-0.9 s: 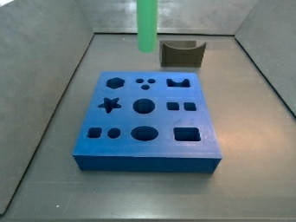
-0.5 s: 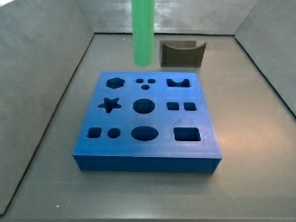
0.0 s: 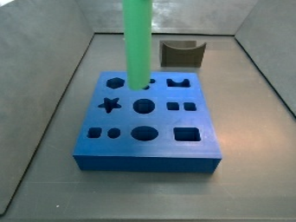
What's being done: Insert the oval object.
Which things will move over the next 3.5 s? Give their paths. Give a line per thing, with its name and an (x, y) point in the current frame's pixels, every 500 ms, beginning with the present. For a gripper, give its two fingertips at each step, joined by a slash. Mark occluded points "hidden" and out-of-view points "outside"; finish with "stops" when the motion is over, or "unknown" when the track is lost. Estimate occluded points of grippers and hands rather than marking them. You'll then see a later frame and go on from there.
green oval peg: (138, 32) (132, 52) (127, 65) (127, 73) (138, 80) (144, 90) (147, 105) (148, 124)
robot gripper: outside (142, 29)/(115, 19) (131, 53)/(121, 40) (123, 62)/(127, 49) (133, 71)/(141, 58) (140, 83)/(147, 70) (143, 100)/(150, 86) (144, 121)/(151, 107)

